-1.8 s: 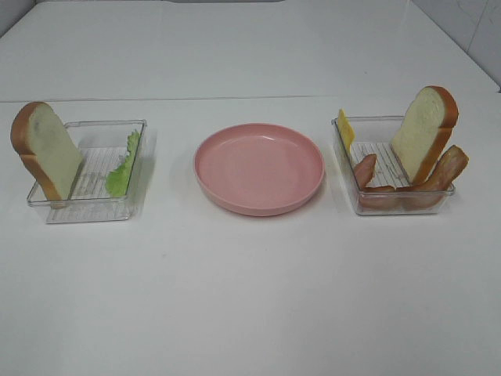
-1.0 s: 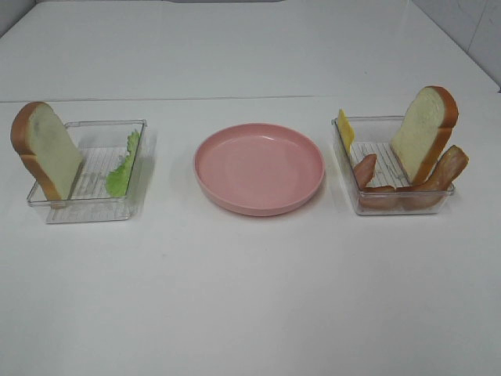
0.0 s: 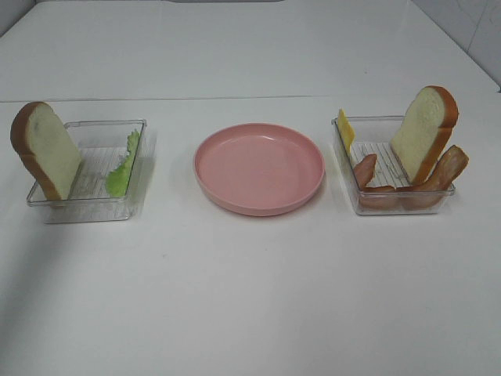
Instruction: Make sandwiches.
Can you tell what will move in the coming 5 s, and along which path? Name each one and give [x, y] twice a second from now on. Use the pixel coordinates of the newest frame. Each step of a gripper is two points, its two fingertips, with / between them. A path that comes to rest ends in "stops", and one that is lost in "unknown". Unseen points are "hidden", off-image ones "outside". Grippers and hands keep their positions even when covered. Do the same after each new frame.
white bread slice: [47, 150] [47, 150] [47, 150] [48, 151] [48, 151] [36, 119] [92, 66] [237, 105] [278, 141] [281, 156] [267, 160]
left gripper: outside [0, 106]/[53, 106] [7, 139]/[79, 140] [27, 137]/[58, 144] [31, 136]/[51, 144] [20, 101]/[38, 108] [70, 46]/[87, 50] [218, 93]/[233, 96] [262, 129]/[276, 130] [257, 142]/[276, 144] [220, 144]/[280, 138]

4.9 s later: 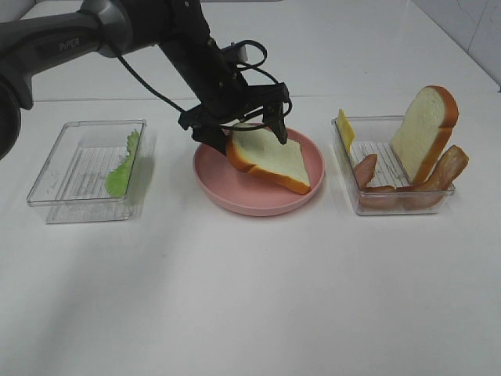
white bread slice: [268, 158] [260, 169] stops
green lettuce leaf: [124, 164] [124, 164] [124, 164] [124, 164] [124, 164] [123, 165] [125, 153] [134, 131] [219, 97] [296, 127] [305, 146]
left gripper: [223, 151]/[283, 144] [197, 99]/[260, 96] [95, 70]/[167, 72] [75, 97]/[146, 98] [89, 142]/[154, 143] [110, 156]/[140, 157] [122, 144]/[133, 145] [131, 121]/[137, 122] [210, 87]/[216, 88] [286, 119]/[292, 120] [292, 140]/[298, 141]

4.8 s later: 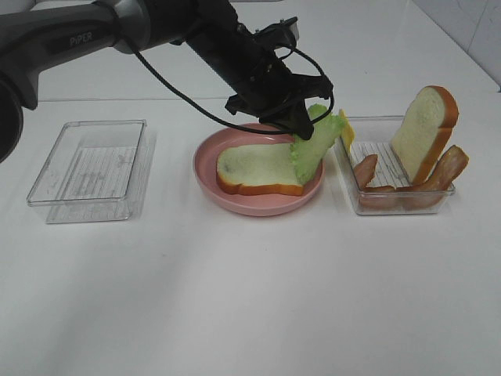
green lettuce leaf: [315, 143] [291, 149] [268, 154] [263, 158] [261, 161] stops
left gripper: [303, 138]/[308, 139] [277, 143]/[282, 143] [250, 147]/[256, 148] [207, 126]/[233, 131] [161, 101]/[210, 111] [75, 63]/[142, 69] outside outside outside outside outside

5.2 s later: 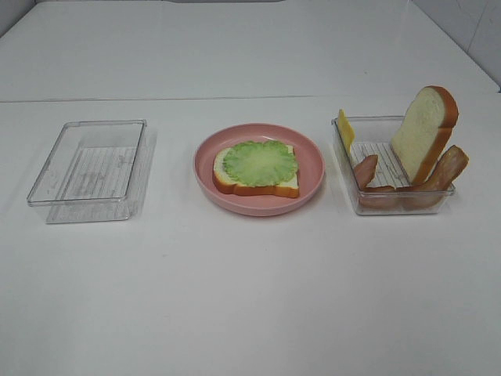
brown bacon strip: [437, 182] [437, 182] [437, 182] [437, 182] [437, 182] [437, 182] [437, 182] [437, 182] [444, 177] [454, 170] [421, 123]
right gripper: outside outside outside [444, 159]/[499, 162] [432, 144]/[497, 145] [422, 164]/[486, 166] [427, 174]/[478, 176] [438, 176]/[472, 177] [451, 169]/[471, 170] [465, 158]/[472, 160] [426, 105]/[430, 107]

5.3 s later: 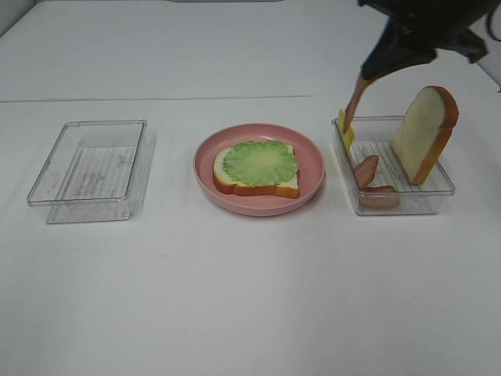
brown bacon strip: [357, 96] [253, 115] [238, 143] [243, 153] [249, 153] [258, 161] stops
right gripper: [363, 77]/[367, 79] [249, 98]/[253, 100] [238, 129]/[243, 132] [252, 141]/[257, 143] [264, 143]/[268, 145] [243, 140]/[297, 138] [277, 130]/[344, 122] [304, 128]/[376, 116] [317, 146]/[389, 139] [327, 169]/[397, 170] [335, 174]/[388, 175]

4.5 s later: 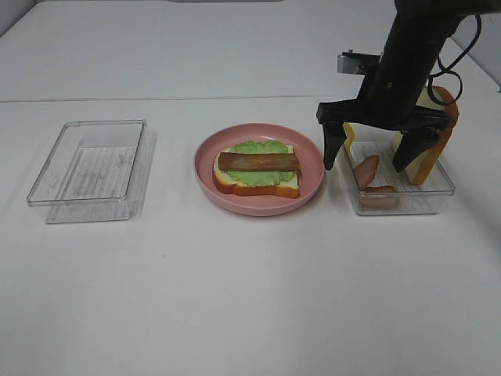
pinkish bacon strip: [372, 185] [372, 185] [372, 185] [372, 185] [373, 186] [371, 170] [356, 96] [267, 81] [205, 128] [229, 141] [254, 154]
right gripper: [328, 170]/[398, 172] [335, 175]/[387, 175] [343, 179]/[377, 179] [350, 181]/[372, 181] [357, 180]/[362, 181] [364, 160]/[369, 160] [357, 81]/[362, 83] [268, 61]/[272, 64] [208, 108]/[212, 111] [240, 127]/[244, 129] [273, 145]/[277, 147]

